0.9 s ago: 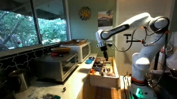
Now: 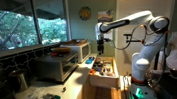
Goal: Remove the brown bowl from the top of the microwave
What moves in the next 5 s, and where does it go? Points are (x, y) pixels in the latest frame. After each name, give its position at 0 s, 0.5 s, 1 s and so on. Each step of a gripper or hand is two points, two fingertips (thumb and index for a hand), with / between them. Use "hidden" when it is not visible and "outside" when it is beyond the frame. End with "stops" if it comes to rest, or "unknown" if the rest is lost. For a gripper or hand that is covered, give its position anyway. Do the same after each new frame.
brown woven bowl: (61, 50) (61, 50) (61, 50) (61, 50) (61, 50) (61, 50) (61, 50) (61, 50) (59, 47) (56, 43) (48, 38)
human hand: outside outside outside outside (152, 54)/(150, 56) (153, 56)/(152, 58) (155, 51)/(154, 53) (156, 48)/(154, 50) (161, 42)/(159, 44) (167, 35)/(164, 37) (170, 31)/(168, 33)
gripper: (103, 53)/(100, 55) (95, 41)/(91, 40) (94, 40)/(88, 39) (81, 43)/(75, 41) (76, 45)/(70, 42) (76, 47)/(71, 45) (76, 48)/(70, 47) (73, 49)/(68, 48) (70, 50)/(67, 50) (68, 47)/(67, 47) (62, 40)/(62, 40)

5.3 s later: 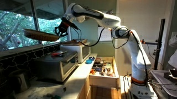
brown woven bowl: (41, 35) (39, 50) (41, 50) (37, 62) (36, 83) (37, 93) (36, 95) hidden hidden hidden hidden
human hand: outside outside (156, 31)/(154, 34) (146, 37)/(144, 39) outside (166, 41)/(163, 43) outside outside outside outside outside
gripper: (58, 40)/(57, 39) (60, 49)/(59, 49) (61, 48)/(60, 48) (60, 54)/(59, 54) (59, 79)/(58, 79) (58, 83)/(57, 83) (57, 84)/(56, 84) (54, 91)/(53, 91) (53, 97)/(52, 97) outside outside

